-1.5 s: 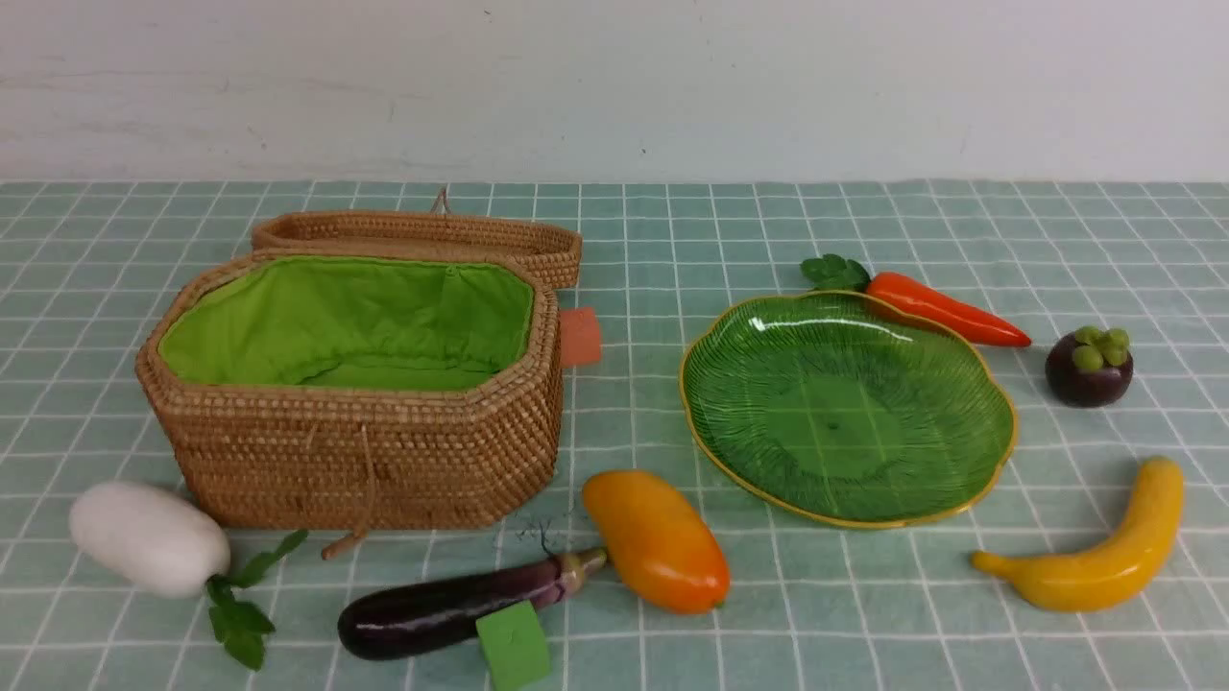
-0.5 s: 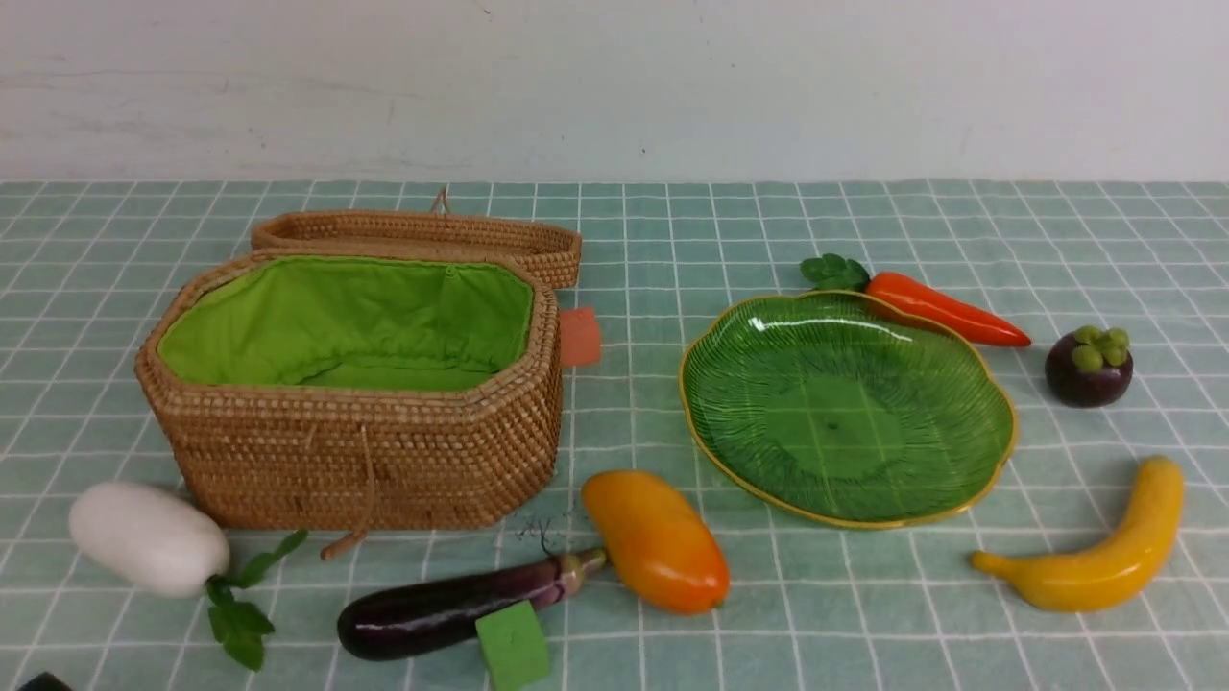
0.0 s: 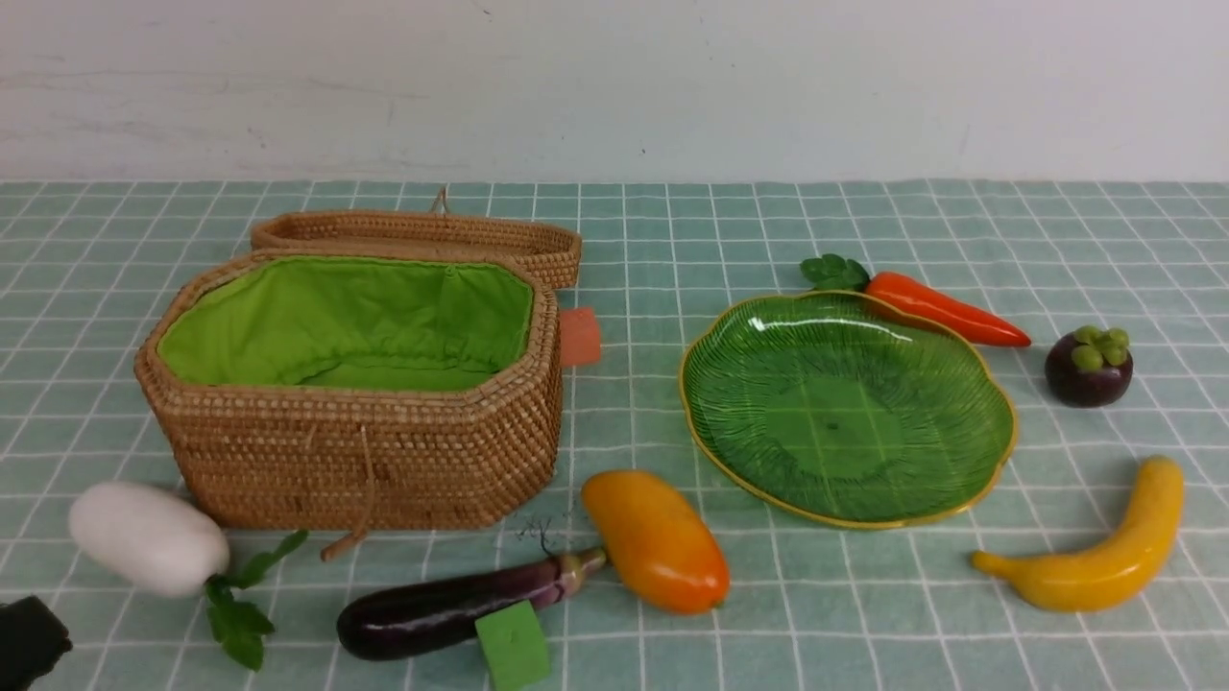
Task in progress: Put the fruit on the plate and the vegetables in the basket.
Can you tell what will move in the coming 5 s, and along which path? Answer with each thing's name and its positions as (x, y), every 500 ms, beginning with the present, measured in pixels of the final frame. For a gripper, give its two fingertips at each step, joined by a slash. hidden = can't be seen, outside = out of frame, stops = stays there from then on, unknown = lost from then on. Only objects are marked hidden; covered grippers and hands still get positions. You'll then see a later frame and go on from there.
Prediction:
white radish with leaves: (163, 549) (163, 549) (163, 549) (163, 549) (159, 553) (150, 564) (95, 473) (109, 363) (310, 268) (346, 341) (365, 372)
robot's left gripper: (32, 627)/(33, 627) (137, 621)/(138, 621) (145, 605)/(145, 605) outside (40, 494)/(70, 465) (75, 583)/(141, 503) (62, 584)/(123, 523) (100, 179)/(188, 192) (386, 201)/(408, 274) (384, 200)/(416, 286) (452, 327)/(478, 351)

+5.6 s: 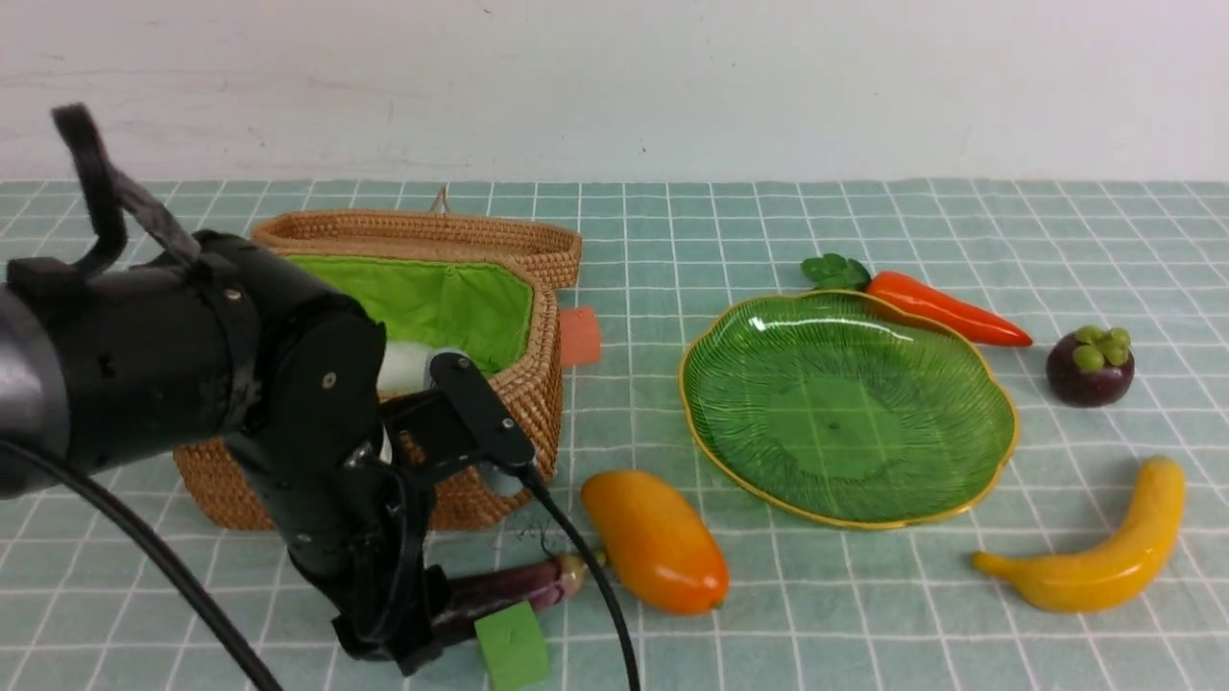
purple eggplant: (461, 607) (456, 605) (449, 550) (412, 332) (390, 361) hidden hidden hidden hidden hidden hidden
orange mango: (657, 541) (657, 541) (657, 541) (657, 541) (657, 541) (657, 541) (657, 541) (645, 546) (777, 386) (827, 385) (831, 392)
robot's left gripper: (371, 570)/(407, 641) (403, 605)/(422, 669) (400, 566)/(421, 632) (294, 265)/(332, 328) (274, 251)/(321, 341) (288, 333)/(288, 333) (143, 585)/(143, 585) (112, 577)/(112, 577) (112, 527)/(112, 527) (115, 539)/(115, 539) (117, 552)/(118, 552)
robot's right gripper: outside outside outside outside outside (946, 534)/(976, 511) (685, 506)/(731, 479) (605, 577)/(675, 537) (692, 412)/(767, 386) (783, 409)/(865, 403) (1083, 397)/(1137, 397)

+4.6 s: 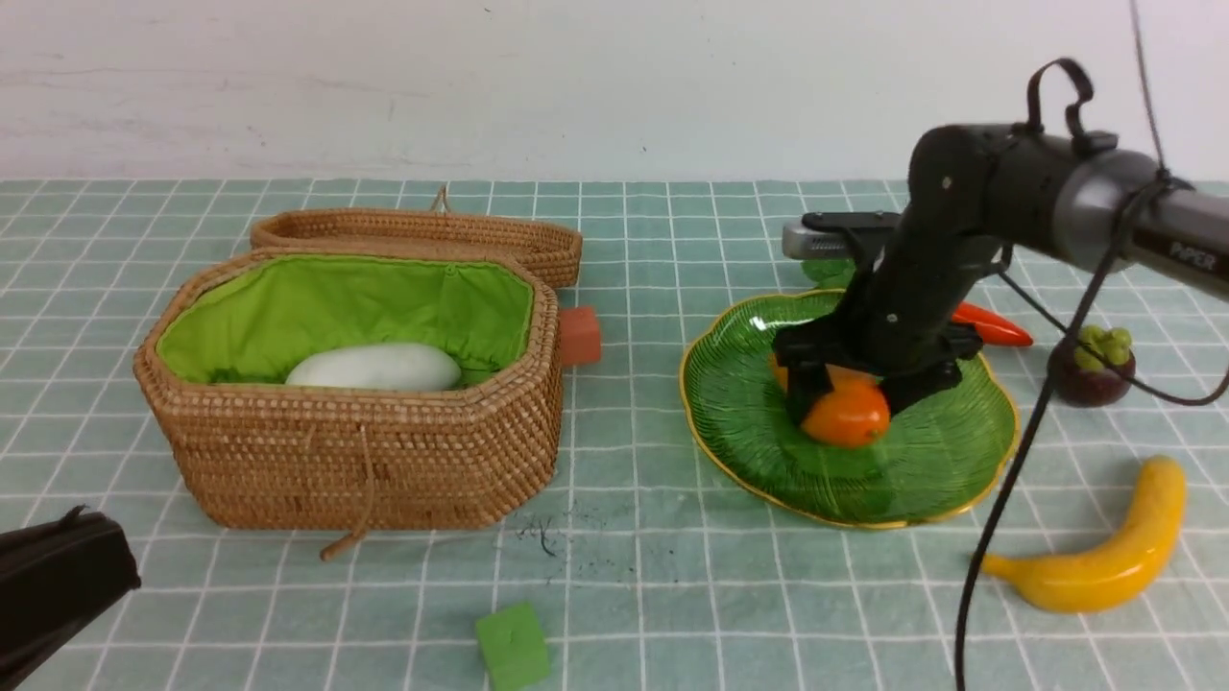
yellow banana: (1108, 559) (1108, 559) (1116, 567) (1076, 494) (947, 440) (884, 442) stops
purple mangosteen: (1089, 367) (1089, 367) (1089, 367) (1089, 367) (1089, 367) (1089, 367) (1095, 367) (1106, 354) (919, 378) (779, 403) (782, 417)
robot's left gripper: (117, 546)/(117, 546) (117, 552)/(118, 552) (122, 559)/(122, 559) (120, 543)/(120, 543) (113, 503)/(113, 503) (147, 500)/(147, 501) (222, 430)/(222, 430) (227, 457)/(228, 459) (227, 457)/(228, 459) (231, 488)/(233, 490) (229, 477)/(231, 479)
robot's right gripper: (793, 412)/(877, 406) (1178, 464)/outside (1095, 536)/(1186, 575) (1123, 490)/(1177, 506) (936, 399)/(982, 407) (1052, 323)/(1149, 329) (1065, 347)/(1150, 365) (1056, 365)/(1133, 379) (779, 363)/(848, 366) (757, 358)/(834, 349) (987, 285)/(1021, 267)

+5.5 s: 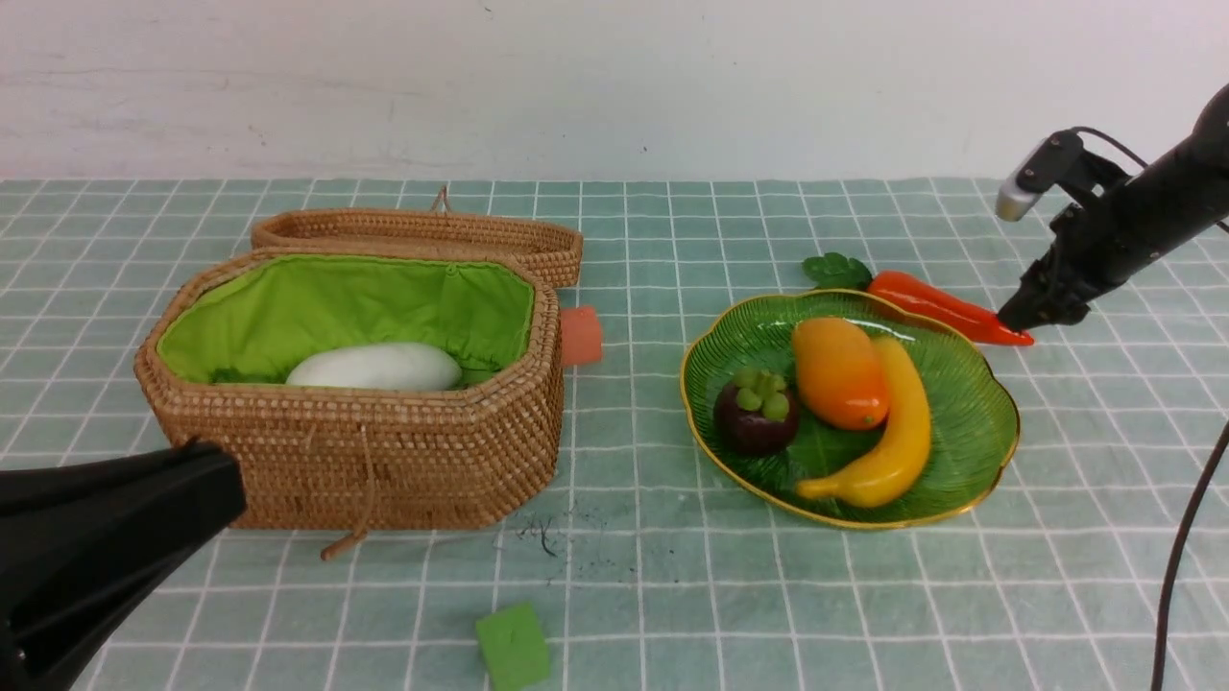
orange carrot with leaves: (924, 305) (922, 303) (924, 265) (734, 186) (378, 280) (341, 389) stops
robot's left gripper: (229, 477)/(231, 479) (266, 485)/(269, 487) (262, 478)/(264, 480) (102, 408)/(106, 409) (11, 387)/(14, 387) (28, 404)/(29, 404) (45, 632)/(45, 632) (91, 689)/(92, 689) stops
robot's right gripper: (1006, 322)/(1030, 289) (978, 345)/(995, 312) (988, 336)/(998, 318) (881, 147)/(897, 132) (426, 324)/(441, 294) (510, 288)/(573, 224) (867, 351)/(868, 351) (1018, 575)/(1021, 574) (1172, 418)/(1174, 417) outside outside

